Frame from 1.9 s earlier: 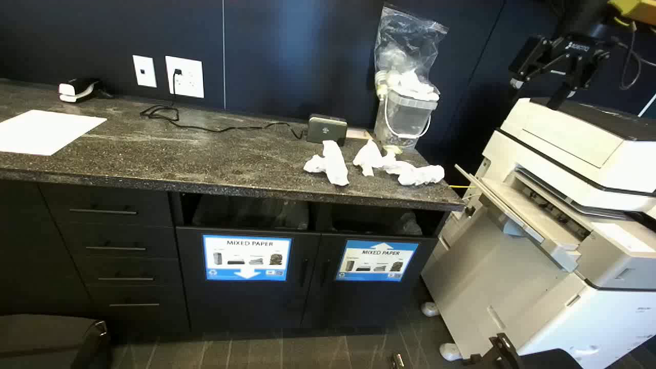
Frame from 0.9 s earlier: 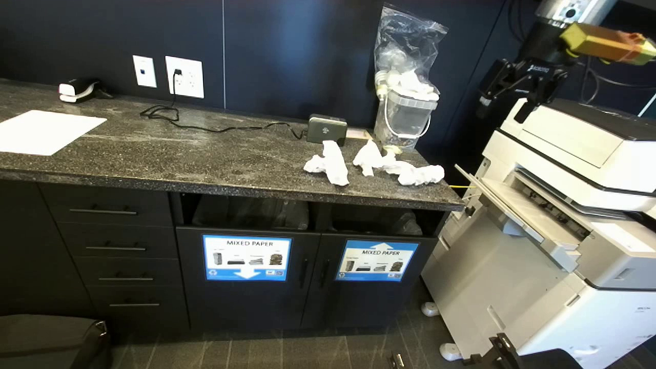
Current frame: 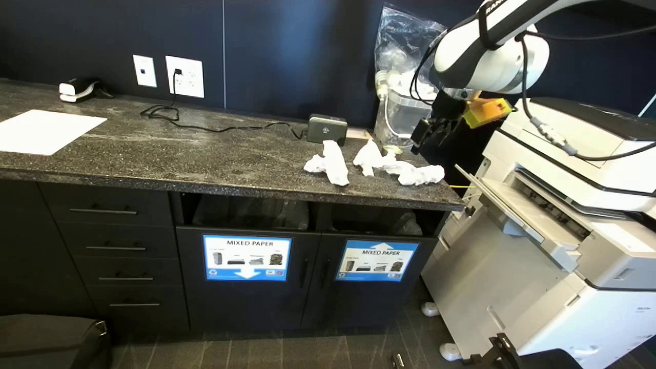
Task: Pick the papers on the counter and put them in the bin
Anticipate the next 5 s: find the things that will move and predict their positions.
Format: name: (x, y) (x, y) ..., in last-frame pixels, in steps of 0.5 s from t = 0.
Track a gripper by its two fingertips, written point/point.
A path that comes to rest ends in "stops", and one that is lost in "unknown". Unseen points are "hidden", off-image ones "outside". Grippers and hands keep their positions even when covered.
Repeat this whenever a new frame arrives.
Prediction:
crumpled white paper towel: (406, 171) (406, 171) (406, 171) (406, 171) (407, 170) (409, 168) (406, 170) (406, 164) (406, 159) (411, 158) (422, 180)
gripper: (436, 144)/(416, 152) (423, 155)/(409, 165) (416, 159)/(404, 171) (416, 161)/(405, 174) (418, 165)/(408, 177) (415, 171)/(410, 176) (410, 177)/(408, 179) (409, 172)/(406, 173) (408, 163)/(405, 163) (418, 165)/(414, 165) (434, 190)/(429, 189)

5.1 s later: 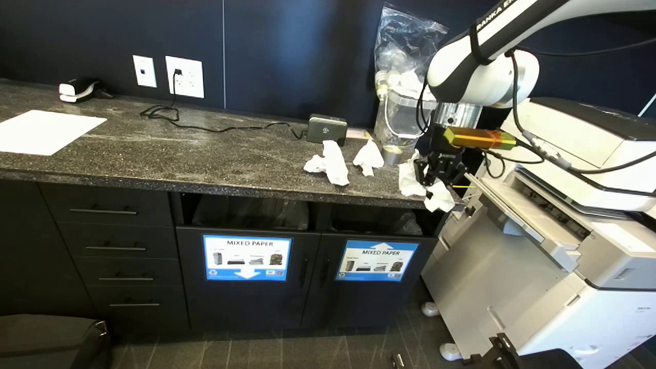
crumpled white paper towel: (424, 187) (420, 210) (410, 216) (399, 221) (391, 231) (388, 238) (385, 234) (384, 233) (383, 228) (381, 224) (377, 223)
gripper: (434, 198)/(430, 198) (428, 223)/(424, 223) (417, 224)/(413, 224) (399, 235)/(395, 234) (394, 241)/(390, 241) (391, 244)/(387, 246) (385, 236)/(382, 238) (387, 240)/(384, 241) (385, 233)/(382, 233) (383, 221)/(380, 220) (377, 221)/(374, 220)

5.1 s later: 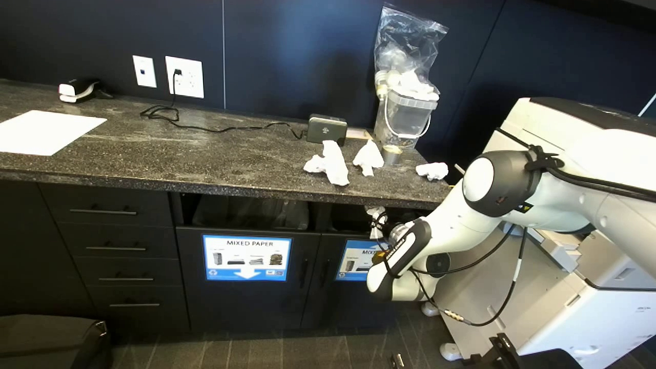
crumpled white paper towel: (376, 222) (372, 220) (367, 219) (366, 219) (359, 216) (354, 216) (351, 216) (344, 217) hidden hidden hidden
gripper: (377, 220)/(374, 219) (372, 215)/(368, 214) (366, 214)/(363, 213) (369, 216)/(362, 214) (371, 227)/(353, 222) (375, 229)/(353, 225) (373, 229)/(352, 228) (370, 228)/(349, 229) (377, 220)/(356, 219) (393, 226)/(372, 224) (401, 214)/(379, 212)

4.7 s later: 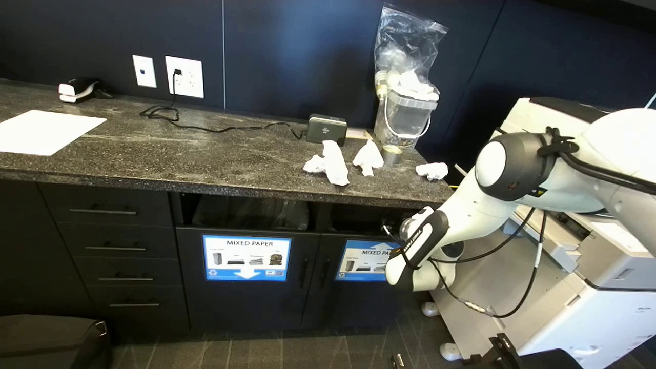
gripper: (395, 225)/(374, 223) (407, 215)/(385, 214) (420, 216)/(395, 218) (423, 185)/(398, 191) (392, 159)/(367, 163) (359, 163)/(334, 166) (350, 149)/(326, 152) (340, 157)/(317, 159) (338, 161)/(316, 163) (334, 163)/(316, 165) (328, 164)/(321, 165)

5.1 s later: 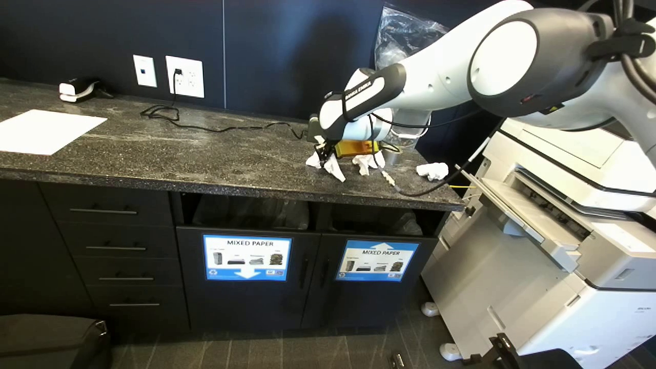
large crumpled white paper towel: (326, 164) (335, 165) (348, 169) (373, 178) (396, 189) (405, 204) (401, 224) (392, 238) (382, 241) (376, 240) (373, 233)
gripper: (327, 165)/(323, 165) (333, 168)/(330, 169) (348, 173)/(345, 174) (374, 183)/(371, 184) (400, 194)/(397, 195) (406, 208)/(403, 209) (402, 229)/(398, 230) (392, 243)/(388, 244) (378, 246)/(374, 246) (373, 243)/(369, 243) (369, 235)/(365, 234)

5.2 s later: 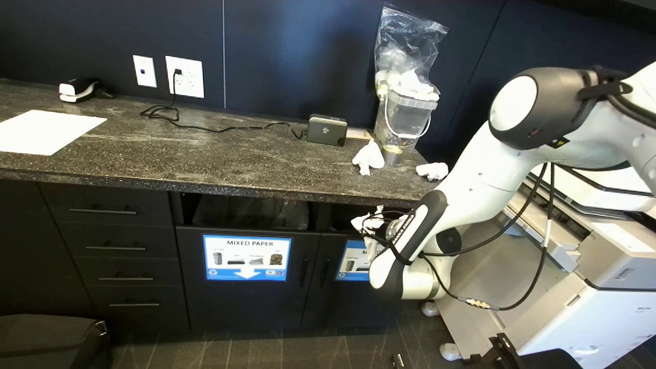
large crumpled white paper towel: (371, 231) (370, 227) (368, 224) (364, 222) (359, 220) (357, 219) hidden hidden hidden hidden hidden
gripper: (367, 233)/(363, 232) (366, 228)/(363, 227) (364, 221)/(361, 220) (364, 207)/(361, 206) (362, 207)/(359, 206) (357, 212)/(354, 211) (354, 208)/(352, 208) (356, 206)/(354, 206) (354, 218)/(352, 217) (353, 217)/(351, 216) (355, 213)/(351, 212)

